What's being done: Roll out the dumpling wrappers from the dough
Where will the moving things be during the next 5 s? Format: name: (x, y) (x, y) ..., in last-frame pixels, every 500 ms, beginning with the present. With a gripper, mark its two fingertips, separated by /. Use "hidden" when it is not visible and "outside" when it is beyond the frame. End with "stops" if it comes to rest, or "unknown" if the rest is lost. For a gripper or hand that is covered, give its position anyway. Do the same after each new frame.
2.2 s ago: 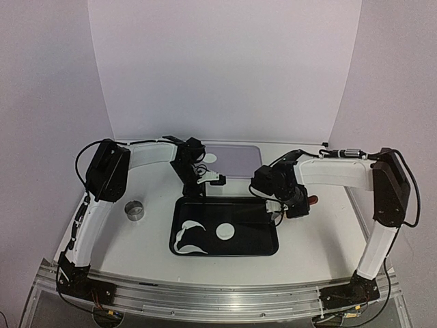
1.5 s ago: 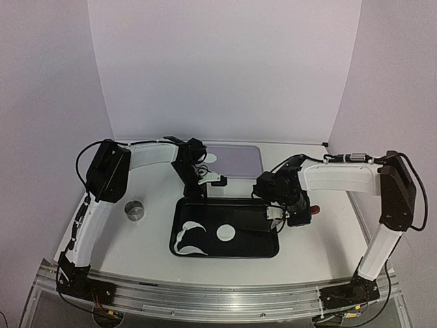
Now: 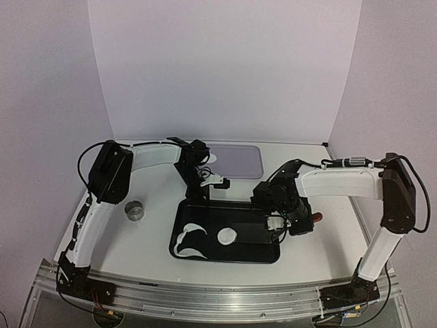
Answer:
metal spatula with wooden handle: (268, 230) (266, 231) (264, 232) (261, 230) (256, 233) (254, 240) (253, 245) (257, 233) (276, 208) (270, 176) (261, 158)
round white dough wrapper: (227, 236) (227, 236) (227, 236) (226, 235) (222, 241) (218, 246) (215, 246) (221, 228) (244, 199) (245, 164) (239, 147)
robot's left gripper: (208, 203)/(208, 204) (208, 203)/(208, 204) (208, 203)/(208, 204) (208, 203)/(208, 203) (208, 202)/(208, 203) (208, 202)/(208, 203) (208, 202)/(208, 203) (208, 202)/(208, 203) (208, 203)/(208, 204) (211, 197)/(210, 202) (211, 193)/(211, 199)
robot's right gripper: (306, 227)/(305, 221) (303, 228)/(301, 222) (302, 230)/(301, 225) (297, 225)/(296, 220) (295, 231)/(293, 226) (291, 238)/(290, 233) (289, 242)/(288, 236) (296, 237)/(295, 232) (316, 219)/(317, 213) (300, 190)/(302, 186) (288, 171)/(290, 167)

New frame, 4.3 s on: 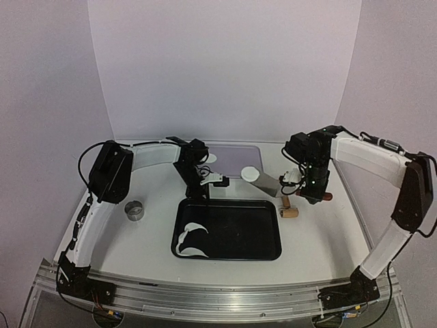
metal spatula with wooden handle: (278, 187) (262, 164) (262, 152) (255, 160) (257, 162) (254, 158) (254, 154) (259, 153) (256, 149) (260, 152) (260, 138)
round white dough wrapper: (250, 174) (239, 153) (239, 142) (231, 155) (233, 160) (230, 157) (228, 156) (236, 158) (232, 154) (233, 158) (234, 142)
robot's left gripper: (208, 203)/(208, 204) (212, 193)/(212, 200) (208, 196)/(208, 201) (208, 198)/(208, 203) (206, 198)/(207, 203) (202, 195)/(204, 201) (201, 193)/(203, 199) (198, 190)/(201, 196) stops
robot's right gripper: (311, 201)/(313, 197) (290, 177)/(292, 173) (288, 166)/(289, 162) (282, 168)/(283, 164) (284, 167)/(284, 162) (281, 161)/(281, 157) (280, 153)/(279, 148) (289, 148)/(287, 144) (285, 142)/(284, 138) (287, 146)/(286, 142) (291, 155)/(290, 151)

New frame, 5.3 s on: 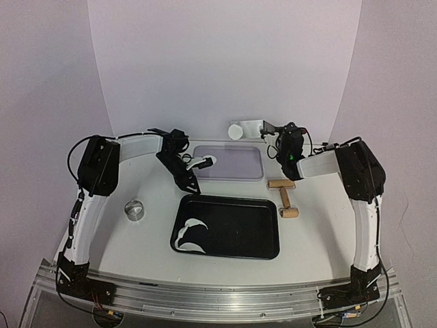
metal spatula with wooden handle: (260, 129) (259, 141) (261, 153) (259, 161) (258, 161) (260, 159) (260, 145) (260, 140) (262, 147) (264, 155) (262, 135)
round white dough wrapper: (235, 132) (234, 146) (236, 158) (235, 167) (233, 167) (236, 165) (235, 150) (235, 146) (237, 153) (240, 161) (237, 139)
wooden double-ended roller: (285, 197) (281, 191) stops
robot's left gripper: (196, 188)/(199, 193) (197, 186)/(199, 192) (197, 186)/(199, 192) (196, 185)/(199, 191) (197, 183)/(199, 189) (196, 181)/(198, 187) (194, 175)/(198, 180) (184, 155)/(193, 159) (184, 168)/(194, 169) (190, 171)/(195, 170) (192, 175)/(192, 175)
robot's right gripper: (292, 129)/(291, 125) (289, 138)/(288, 134) (289, 147)/(288, 143) (289, 154)/(288, 150) (291, 138)/(290, 134) (289, 128)/(289, 124) (288, 138)/(287, 134) (282, 147)/(281, 143) (281, 144)/(280, 140) (293, 148)/(292, 144) (292, 123)/(291, 119)

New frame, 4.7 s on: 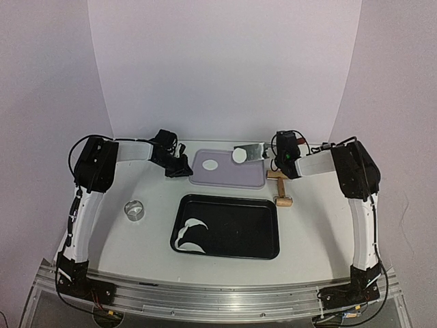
metal spatula with wooden handle: (264, 150) (261, 135) (259, 146) (260, 157) (261, 158) (261, 156) (255, 142) (258, 132) (264, 164) (269, 159) (257, 162)
round white dough wrapper: (239, 155) (235, 138) (233, 152) (235, 163) (236, 164) (235, 162) (229, 146) (233, 134) (242, 163) (248, 141) (245, 140)
robot's right gripper: (293, 142)/(291, 138) (289, 151)/(288, 147) (288, 142)/(287, 138) (288, 144)/(287, 140) (291, 143)/(290, 139) (290, 148)/(289, 144) (283, 143)/(282, 140) (289, 127)/(288, 123) (298, 156)/(296, 152) (297, 179)/(299, 175) (261, 199)/(264, 199)

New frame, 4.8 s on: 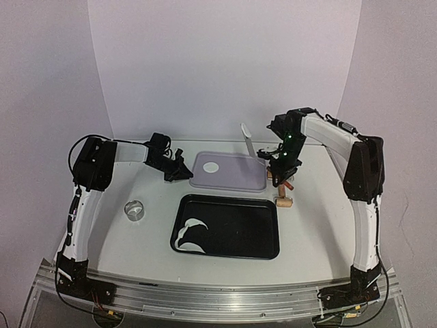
metal spatula with wooden handle: (262, 156) (252, 169) (244, 177) (244, 169) (246, 160) (258, 147) (269, 135) (284, 135) (287, 155) (282, 158) (287, 161)
round white dough wrapper: (246, 131) (244, 150) (242, 164) (244, 155) (247, 149) (254, 159) (261, 168) (266, 174) stops
robot's right gripper: (275, 185)/(278, 183) (253, 204)/(257, 207) (239, 188)/(241, 193) (237, 185)/(239, 190) (234, 169)/(236, 174) (234, 195)/(236, 199) (231, 160)/(232, 164) (287, 166)/(291, 165) (311, 181)/(315, 178) (301, 188)/(304, 185) (303, 188)/(306, 186)

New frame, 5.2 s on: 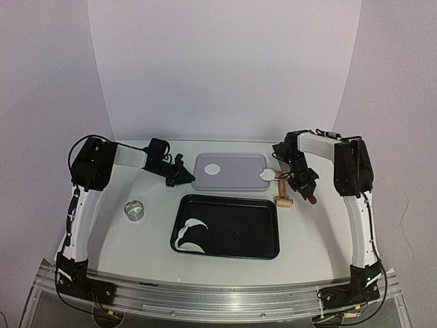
metal spatula with wooden handle: (291, 168) (287, 166) (283, 168) (286, 164) (291, 157) (288, 160) (285, 168) (287, 171) (284, 174) (282, 175) (294, 170)
robot's right gripper: (305, 197)/(309, 195) (300, 196)/(304, 194) (295, 194)/(299, 192) (292, 196)/(296, 195) (263, 186)/(267, 184) (297, 189)/(301, 187) (289, 199)/(294, 198) (292, 202)/(296, 201) (289, 204)/(293, 204) (281, 206)/(286, 205) (294, 199)/(299, 199)

